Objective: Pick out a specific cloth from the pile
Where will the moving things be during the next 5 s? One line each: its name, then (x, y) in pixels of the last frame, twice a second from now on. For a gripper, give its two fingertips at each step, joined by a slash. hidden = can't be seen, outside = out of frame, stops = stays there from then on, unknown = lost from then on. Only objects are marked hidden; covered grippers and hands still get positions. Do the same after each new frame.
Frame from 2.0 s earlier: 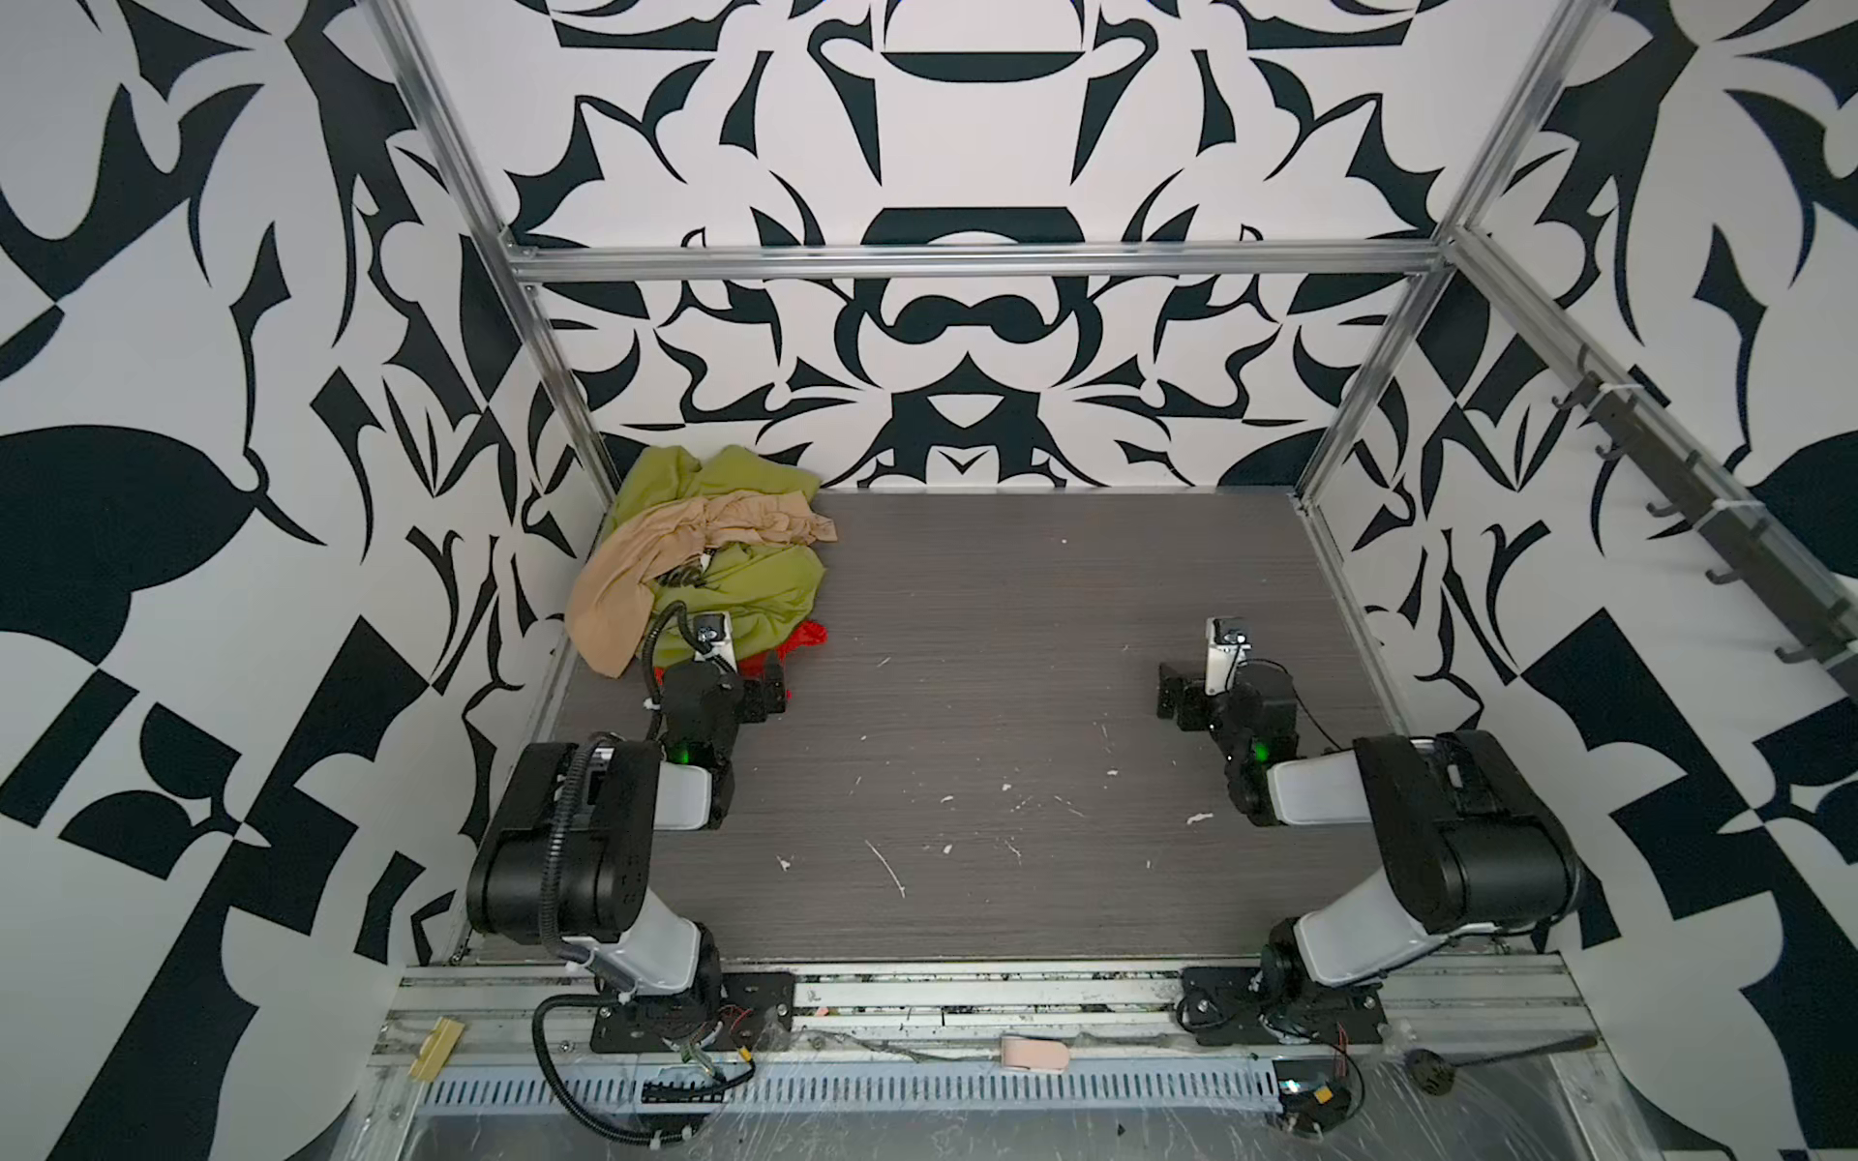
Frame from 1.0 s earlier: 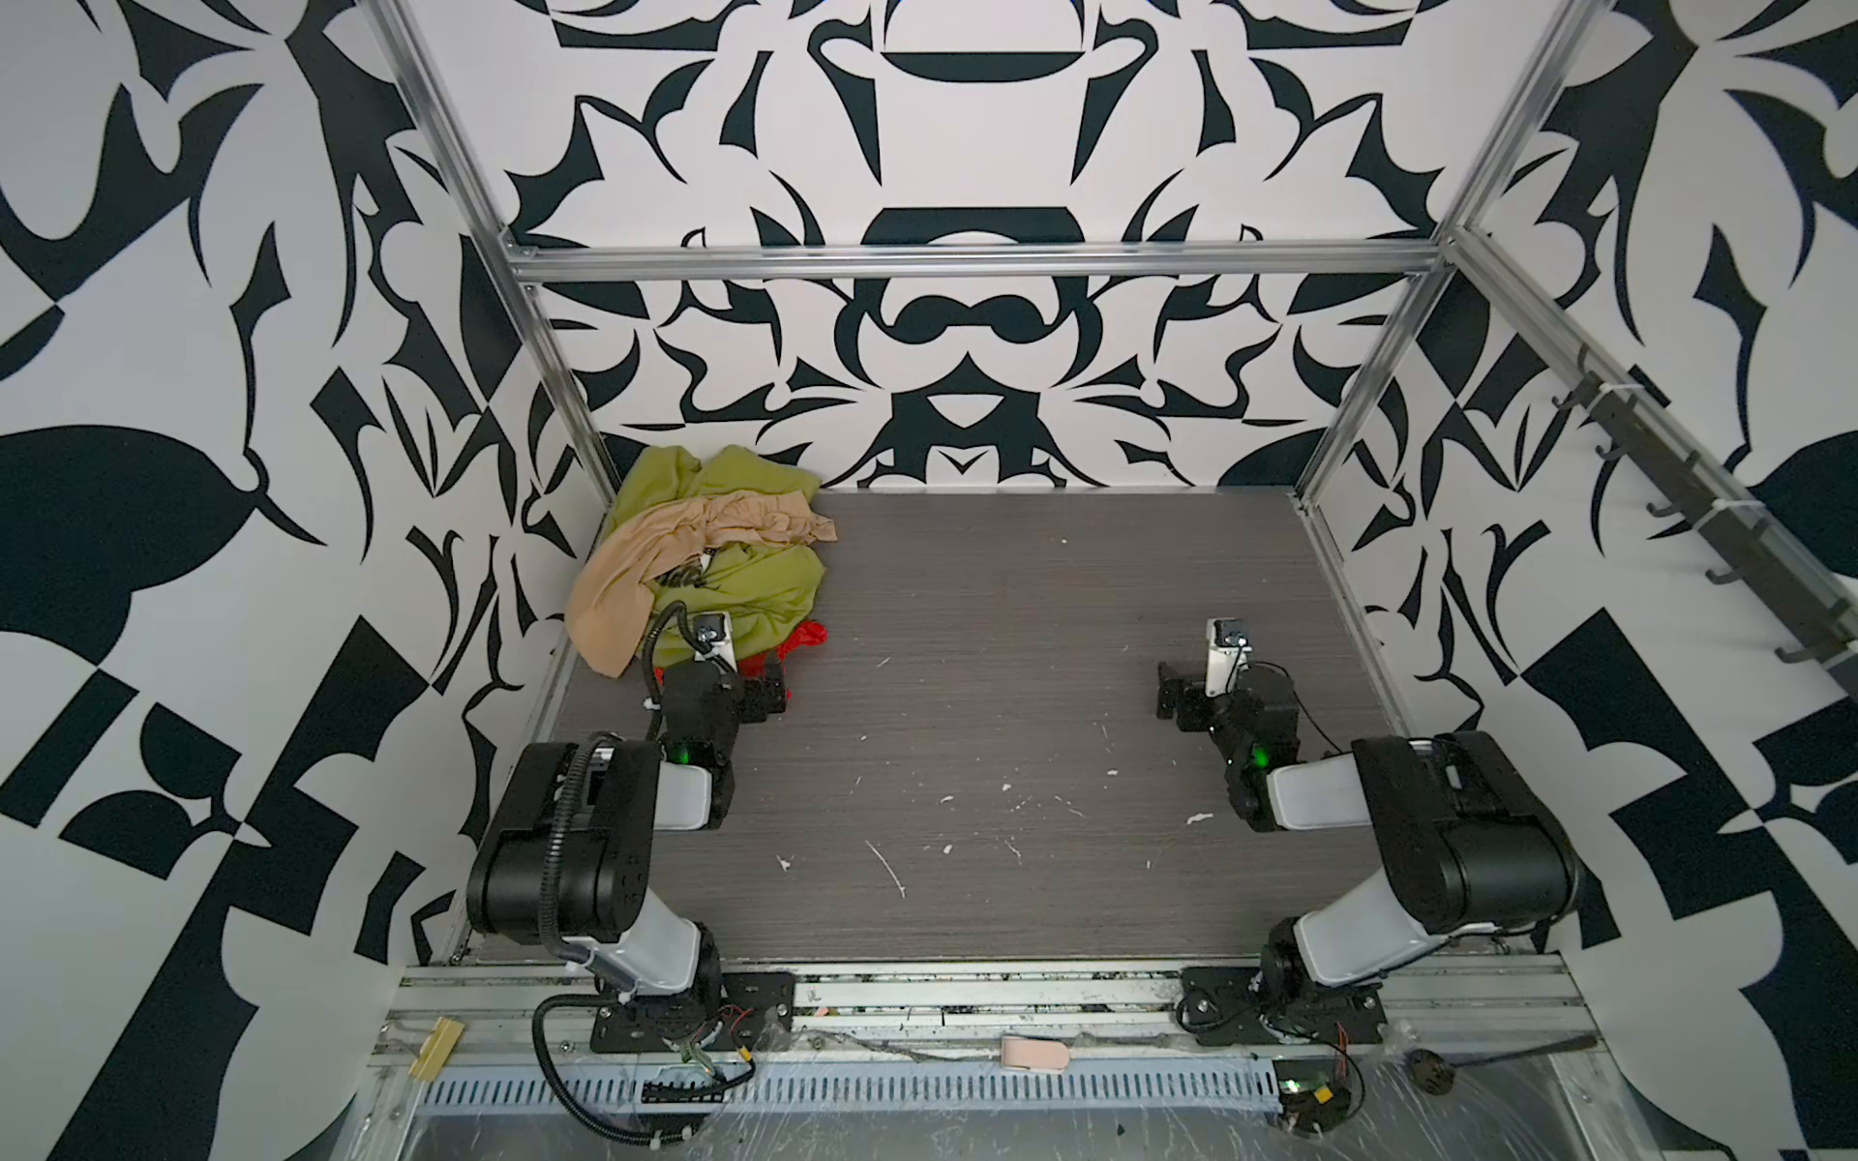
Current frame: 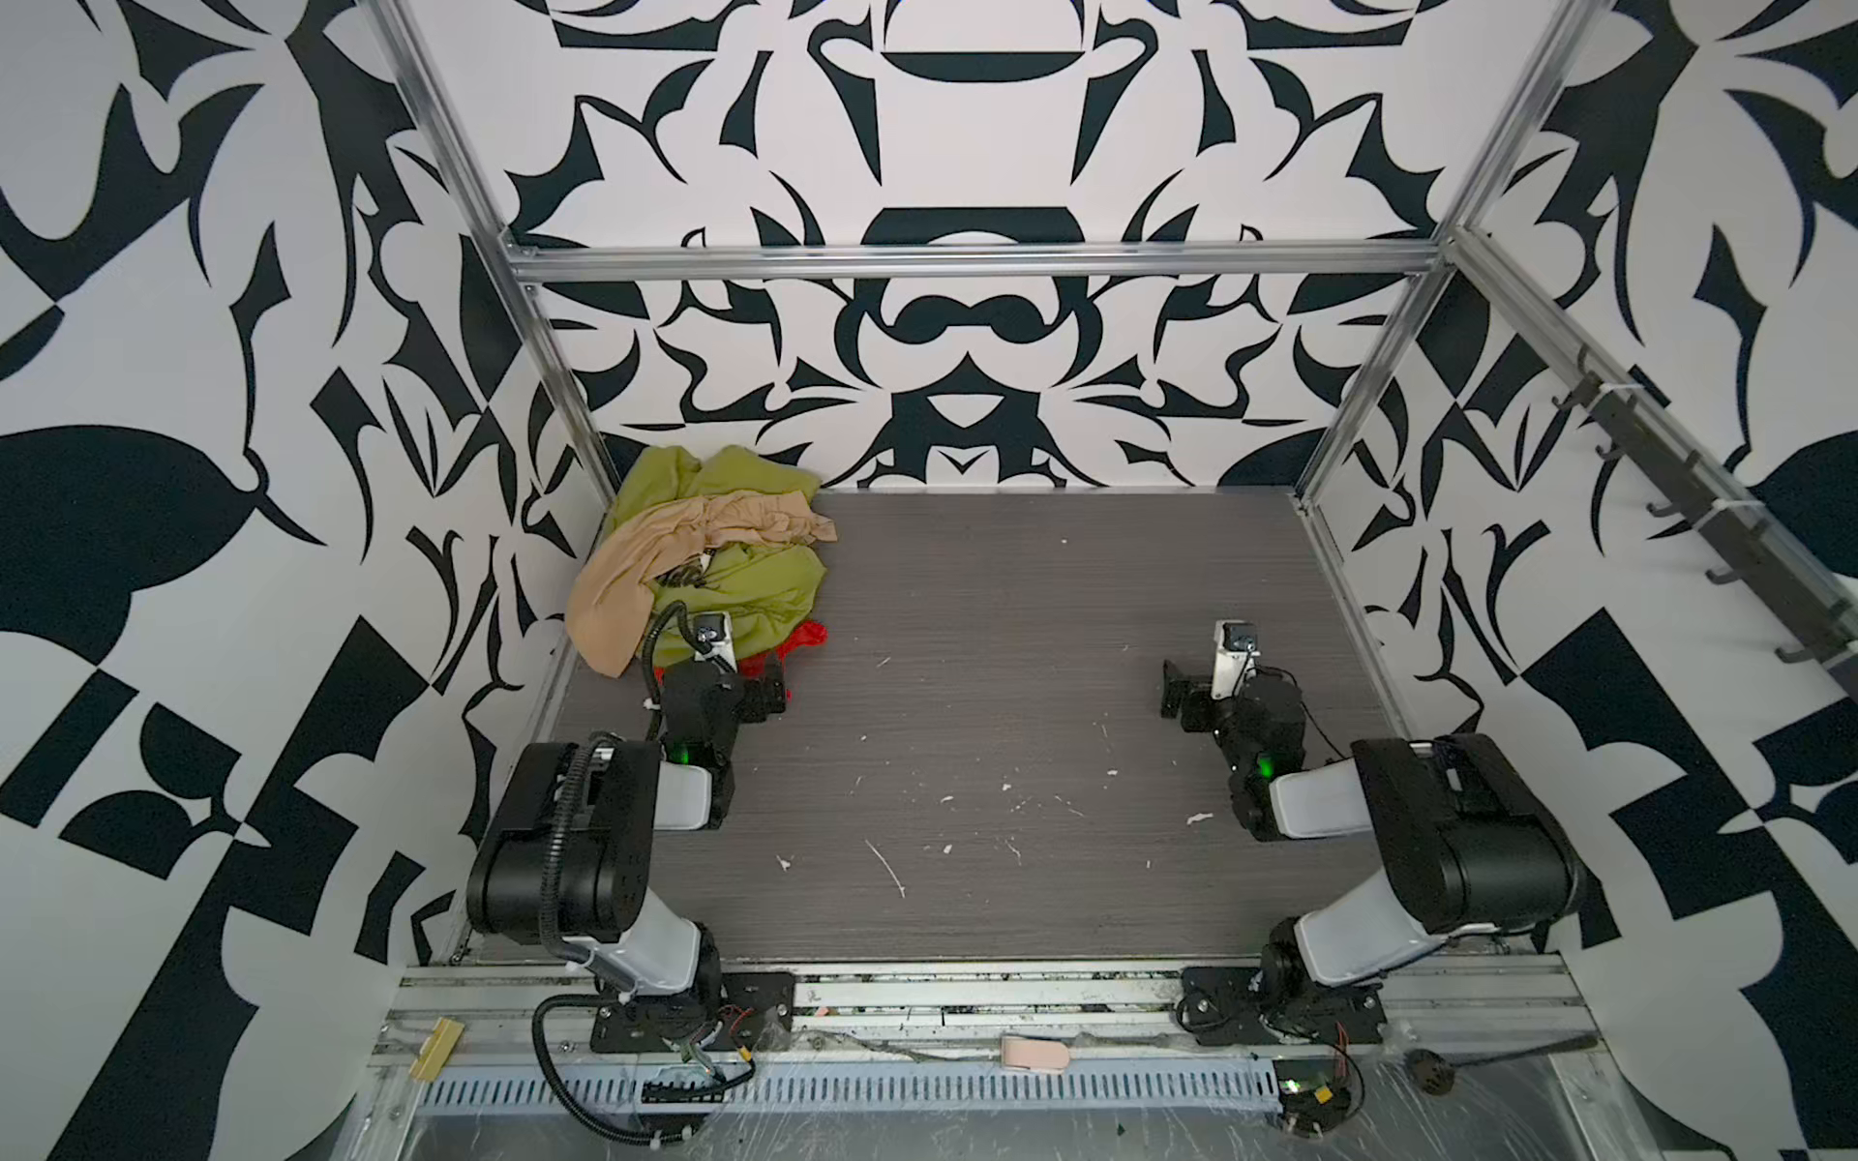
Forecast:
left gripper: (775, 665)/(778, 705) (775, 665)/(778, 705) (767, 642)/(775, 685) (757, 614)/(770, 659) (746, 591)/(764, 637) (733, 583)/(752, 626) (721, 581)/(741, 621) (717, 597)/(737, 634) (731, 606)/(751, 641) (755, 619)/(776, 656) (781, 630)/(801, 667)
right gripper: (1167, 665)/(1164, 714) (1165, 667)/(1164, 714) (1160, 651)/(1159, 699) (1154, 631)/(1152, 680) (1130, 622)/(1128, 672) (1029, 657)/(1037, 706) (948, 686)/(963, 735) (942, 689)/(960, 738) (932, 693)/(955, 739) (917, 688)/(941, 731) (903, 683)/(926, 722)

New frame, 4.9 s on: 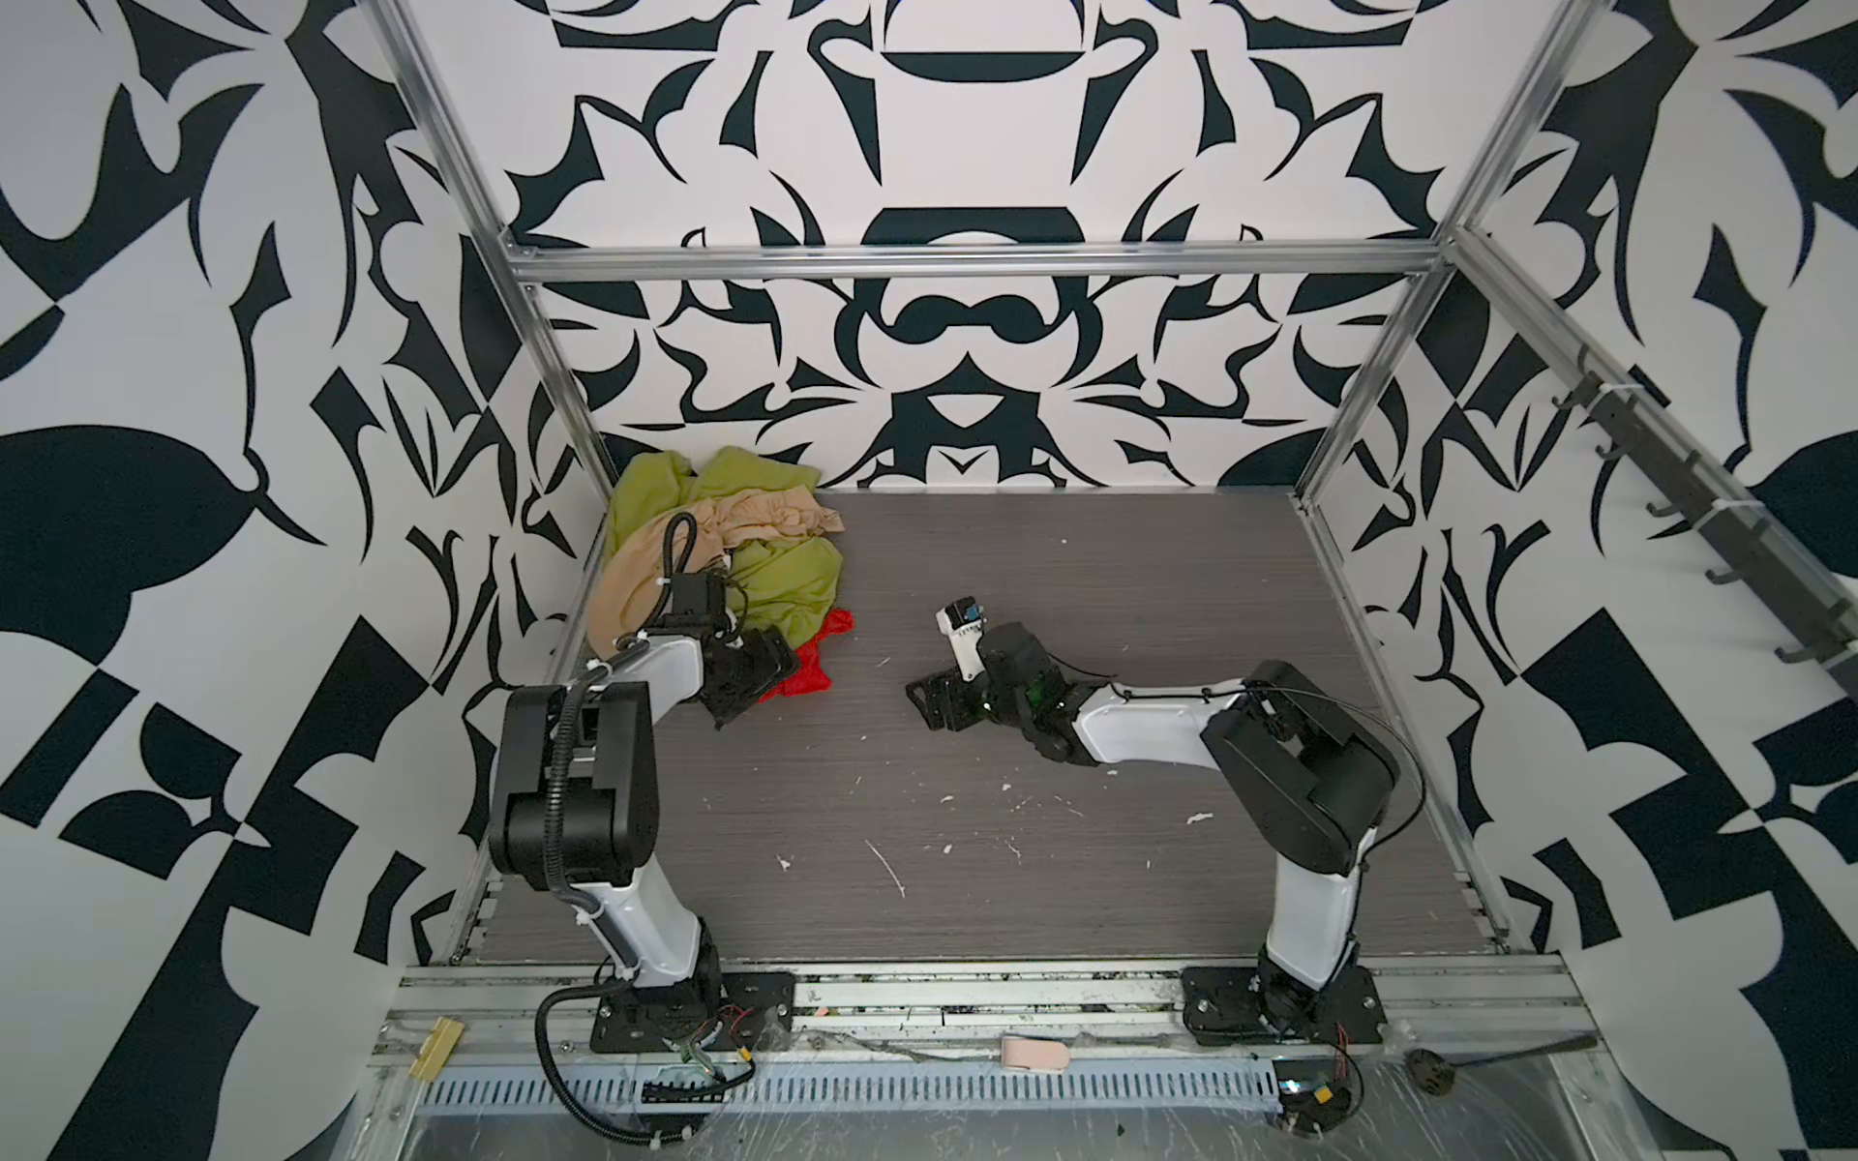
red cloth: (772, 659) (774, 659) (775, 659) (778, 659) (781, 656) (781, 656) (781, 656) (783, 651) (784, 648) (794, 642) (814, 652)
left gripper: (775, 630)/(795, 668) (804, 631)/(824, 665) (833, 632)/(854, 662) (816, 614)/(836, 641) (805, 617)/(823, 643) (802, 618)/(819, 644) (799, 618)/(816, 644) (803, 623)/(816, 640) (795, 615)/(804, 627) (778, 598)/(786, 609) (772, 596)/(780, 607)
right gripper: (906, 685)/(929, 726) (890, 673)/(912, 710) (874, 661)/(895, 694) (850, 659)/(873, 686) (822, 664)/(841, 687) (814, 662)/(831, 685) (818, 666)/(830, 685) (816, 647)/(823, 662) (813, 623)/(817, 635) (807, 590)/(810, 602) (801, 565)/(804, 576)

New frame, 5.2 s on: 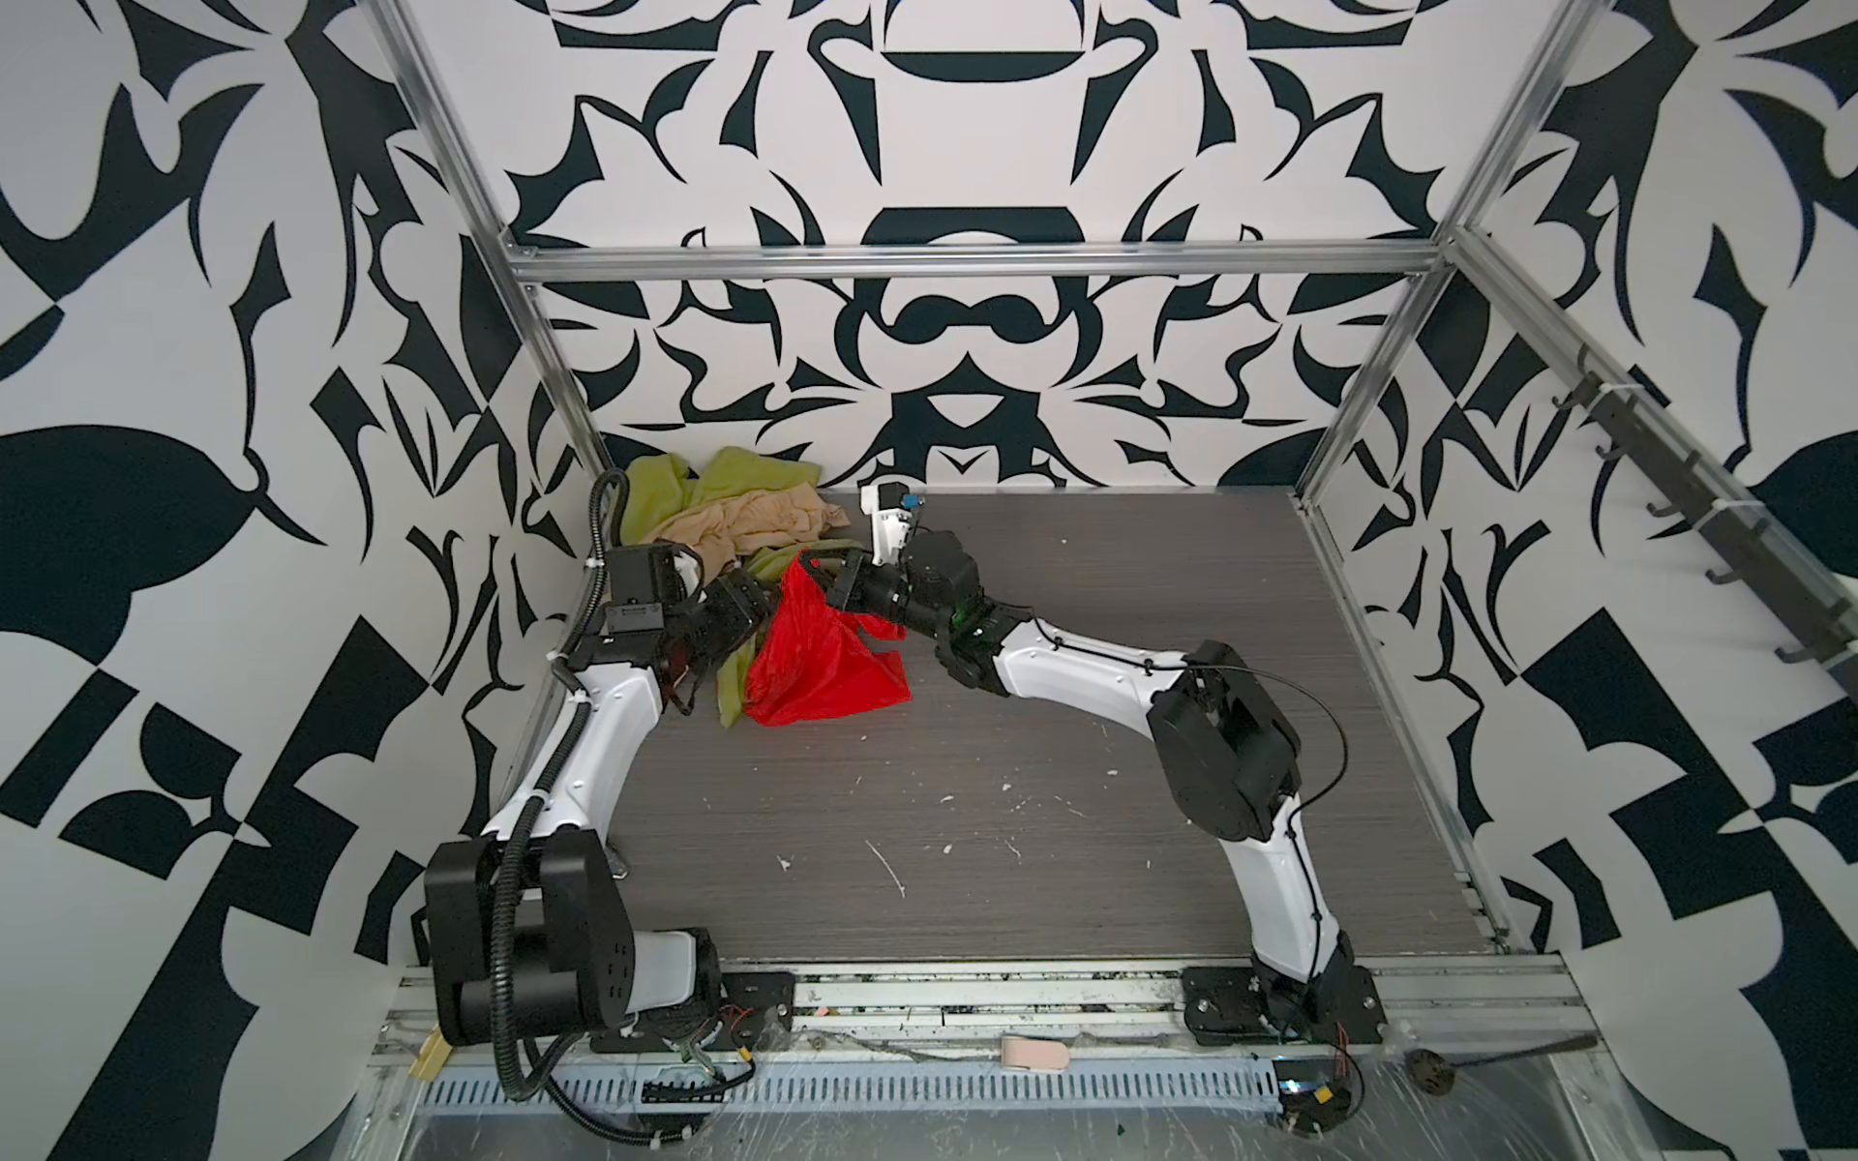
right gripper: (798, 554)/(801, 566) (800, 547)/(803, 558) (801, 539)/(804, 551) (802, 535)/(804, 546) (804, 529)/(804, 541) (804, 525)/(804, 537) (807, 521)/(807, 533) (807, 513)/(807, 525) (812, 509)/(812, 520) (817, 504)/(817, 516) (826, 497)/(823, 509)

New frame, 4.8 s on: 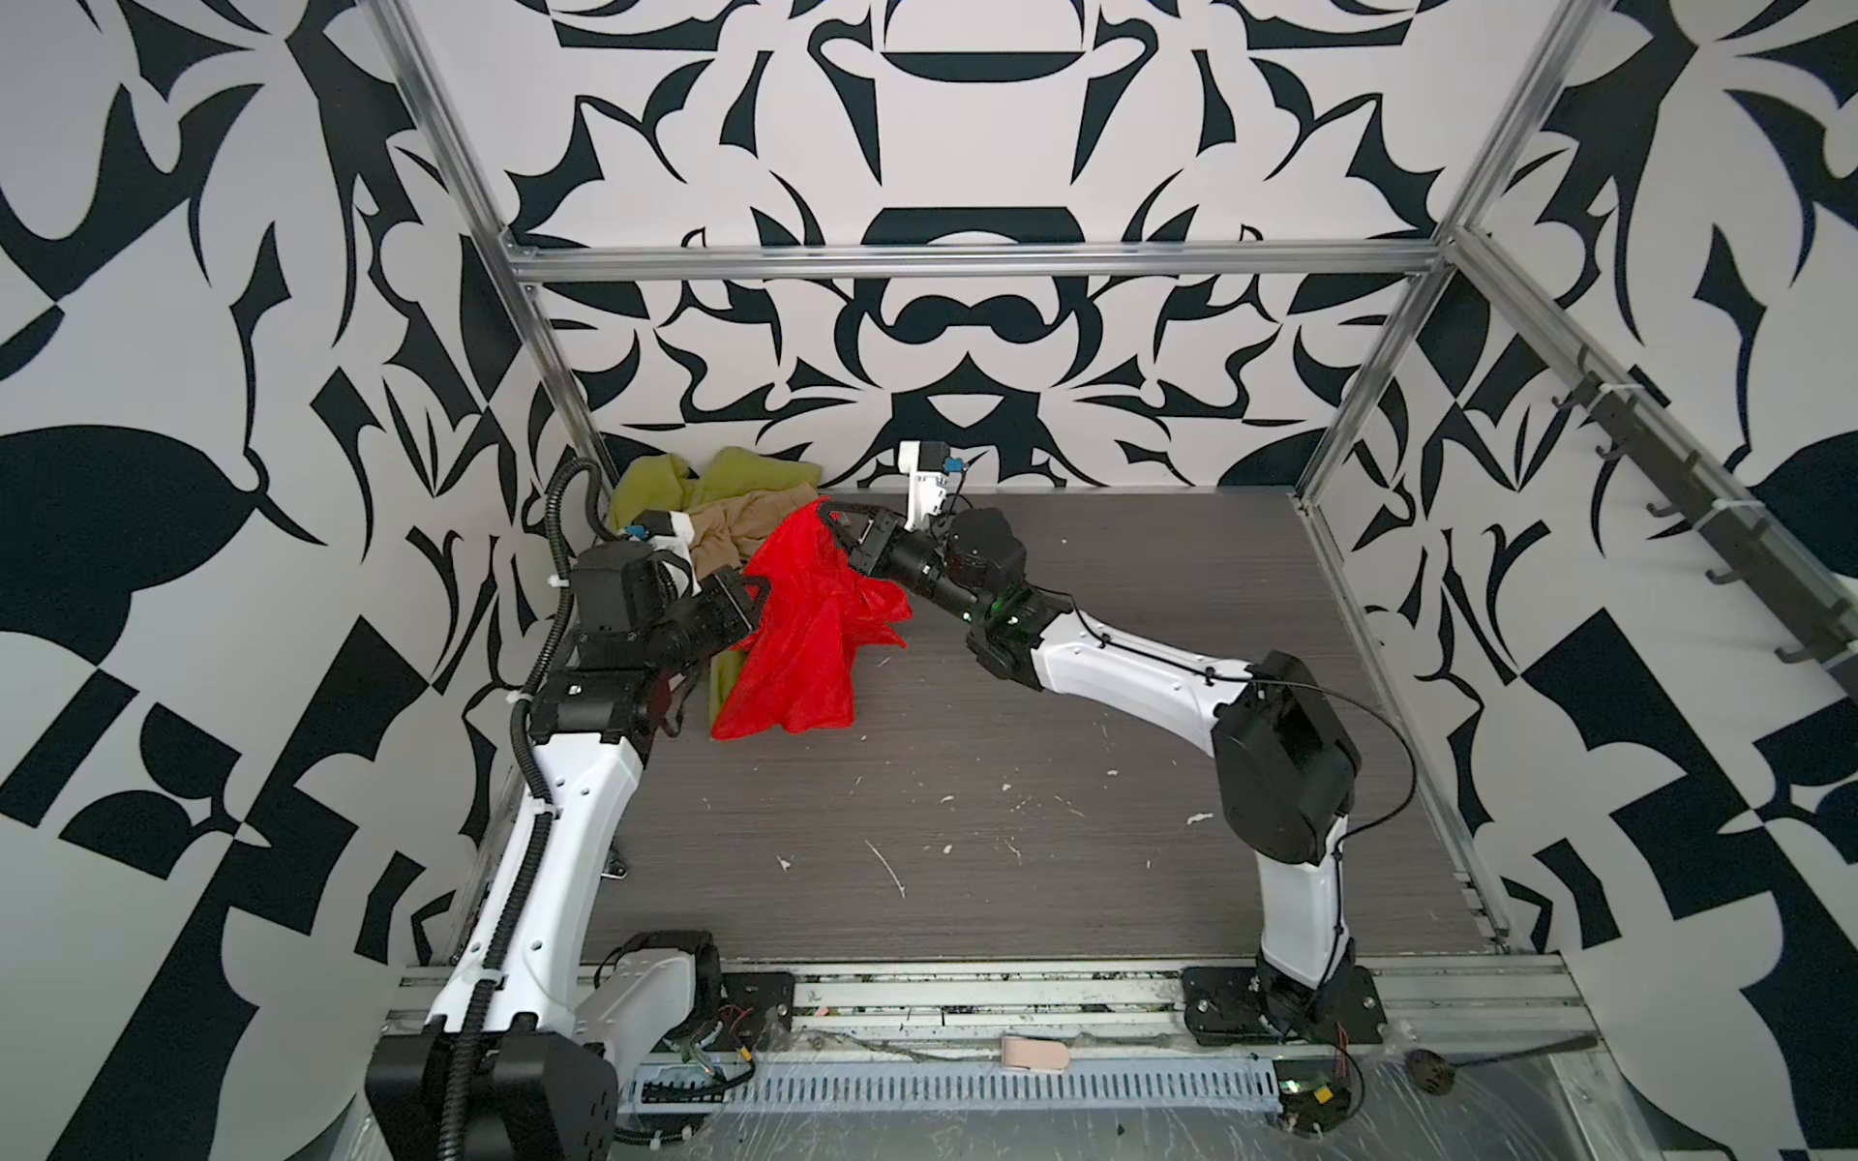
red cloth: (804, 627) (812, 619) (830, 610) (846, 605) (864, 604) (888, 604) (947, 610) (1014, 635) (1038, 661) (1032, 672) (1025, 679)
left gripper: (766, 578)/(772, 589) (777, 565)/(783, 576) (799, 553)/(803, 564) (819, 543)/(824, 554) (838, 536)/(844, 548) (866, 532)/(872, 544) (929, 529)/(935, 541) (1009, 547)/(1013, 558) (1044, 572)/(1047, 583) (1040, 585)/(1043, 596) (1024, 595)/(1024, 607)
right gripper: (822, 499)/(819, 511) (832, 494)/(829, 506) (850, 489)/(847, 501) (868, 488)/(865, 499) (887, 488)/(885, 499) (914, 495)/(911, 507) (975, 505)/(972, 517) (1049, 541)/(1046, 553) (1092, 582)/(1086, 593) (1092, 601)/(1086, 613) (1089, 610)/(1086, 621)

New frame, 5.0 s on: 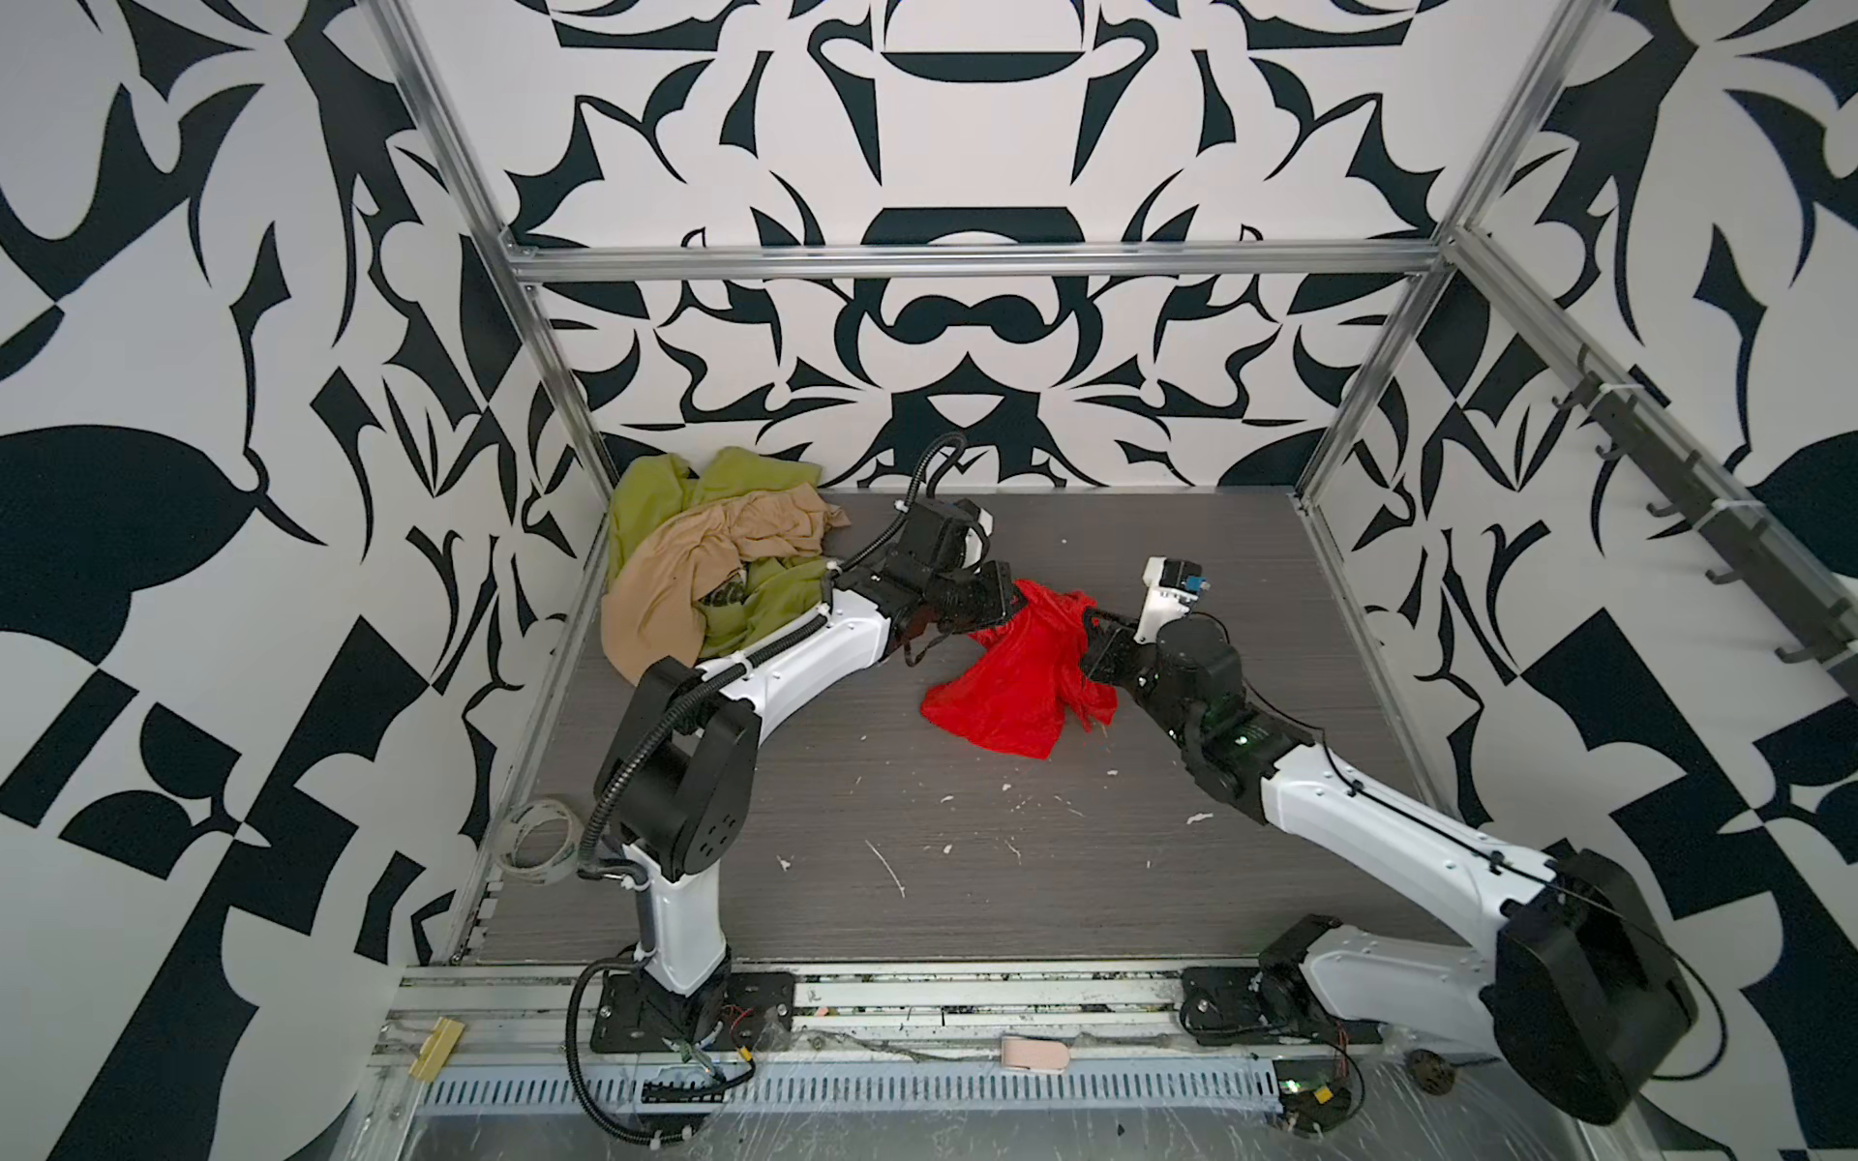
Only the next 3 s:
left gripper: (1025, 595)/(1025, 607) (1017, 600)/(1017, 612) (1016, 598)/(1016, 610) (1022, 584)/(1024, 601) (967, 539)/(980, 573) (854, 563)/(859, 609) (752, 663)/(759, 706)
right gripper: (1089, 610)/(1086, 621) (1089, 612)/(1083, 627) (1097, 599)/(1088, 619) (1087, 584)/(1081, 607) (1088, 573)/(1085, 610) (1141, 609)/(1138, 655) (1147, 665)/(1148, 712)

